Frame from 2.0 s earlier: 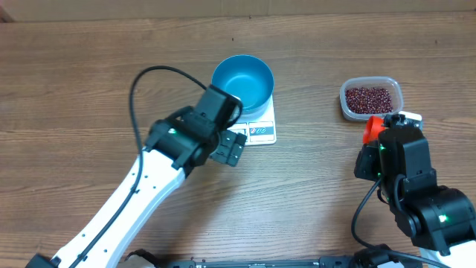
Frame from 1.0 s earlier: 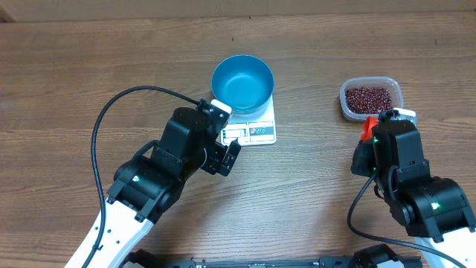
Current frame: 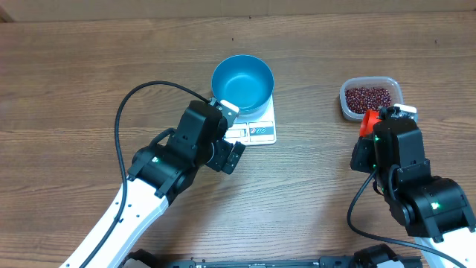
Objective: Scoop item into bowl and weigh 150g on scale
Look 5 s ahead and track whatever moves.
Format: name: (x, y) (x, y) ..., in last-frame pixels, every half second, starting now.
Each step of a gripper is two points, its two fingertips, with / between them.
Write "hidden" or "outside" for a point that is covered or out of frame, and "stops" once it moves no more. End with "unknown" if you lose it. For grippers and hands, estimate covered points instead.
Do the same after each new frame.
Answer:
orange measuring scoop: (370, 124) (369, 124) (370, 122) (378, 109) (387, 96) (382, 99) (378, 100) (372, 99) (371, 98) (371, 98) (374, 99)
robot's left gripper: (203, 126)/(238, 146) (205, 129)/(239, 148) (209, 124)/(242, 143) (213, 117)/(246, 136) stops
robot's right gripper: (369, 140)/(369, 140) (369, 140)/(369, 141) (367, 141)/(367, 141) (382, 123)/(382, 123) (397, 96)/(397, 96) (387, 104)/(387, 104) (381, 103)/(381, 103) (371, 106)/(371, 107) (365, 112)/(365, 112) (366, 112)/(366, 112) (372, 115)/(372, 115)

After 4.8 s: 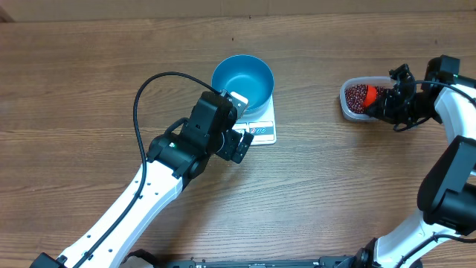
orange measuring scoop: (371, 98) (379, 101) (373, 100) (378, 99) (379, 95) (376, 95) (343, 91) (310, 88) (283, 81) (267, 72) (260, 67)
robot's right gripper: (366, 113)/(366, 113) (383, 117)/(383, 117) (379, 114)/(379, 114) (389, 115)/(389, 115) (389, 113)/(389, 113) (387, 113)/(387, 113) (370, 111)/(370, 111) (328, 109)/(328, 109) (299, 100)/(299, 100) (283, 90)/(283, 90) (278, 83)/(278, 83)

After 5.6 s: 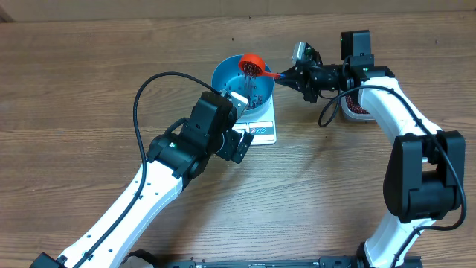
orange measuring scoop: (255, 66) (293, 54) (332, 42) (365, 40) (380, 79) (384, 96) (382, 98) stops
robot's right gripper: (278, 79)/(278, 79) (278, 67)/(278, 67) (289, 58)/(289, 58) (378, 75)/(378, 75) (391, 107)/(392, 107) (388, 104)/(392, 105) (388, 102)/(393, 102) (389, 99)/(390, 99) (387, 97)/(393, 97) (390, 96)/(391, 96) (386, 100)/(386, 100)

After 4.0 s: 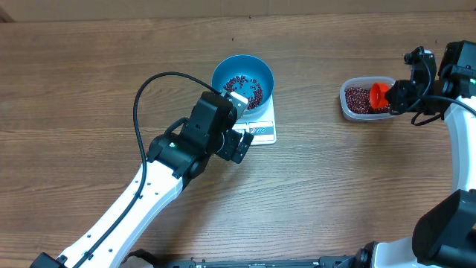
orange measuring scoop: (380, 96) (380, 97) (380, 98) (380, 98) (377, 99) (373, 100) (369, 100) (365, 101) (362, 101) stops
robot's right gripper: (387, 97)/(393, 97) (390, 96)/(391, 96) (386, 100)/(386, 100) (389, 98)/(389, 98) (382, 105)/(382, 105) (376, 107)/(376, 107) (372, 109)/(372, 109) (367, 109)/(367, 109) stops

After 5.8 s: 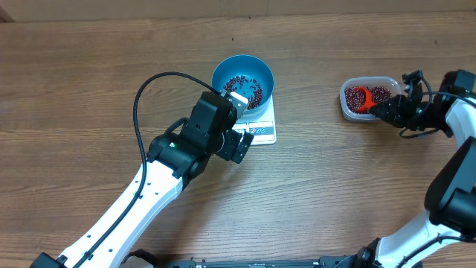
orange measuring scoop: (361, 100) (361, 100) (364, 99) (369, 97) (375, 95) (377, 88) (365, 85) (330, 87) (298, 91) (283, 87) (279, 78)
robot's right gripper: (371, 111)/(371, 111) (369, 111)/(369, 111) (380, 112)/(380, 112) (379, 110)/(379, 110) (386, 109)/(386, 109) (389, 102)/(389, 102) (382, 101)/(382, 101) (340, 102)/(340, 102) (304, 107)/(304, 107) (302, 99)/(302, 99) (300, 89)/(300, 89)

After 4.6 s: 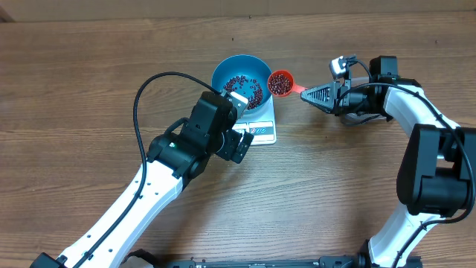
orange measuring scoop: (283, 84) (277, 75) (254, 73) (253, 72) (253, 65) (255, 52) (275, 51) (320, 64) (362, 74) (390, 77) (384, 80)
robot's right gripper: (302, 96)/(302, 96) (295, 87)/(295, 87) (271, 85)/(271, 85) (270, 85)/(270, 85) (273, 76)/(273, 76) (273, 70)/(273, 70) (292, 50)/(292, 50) (333, 53)/(333, 53) (375, 90)/(375, 90) (403, 91)/(403, 91) (386, 96)/(386, 96)

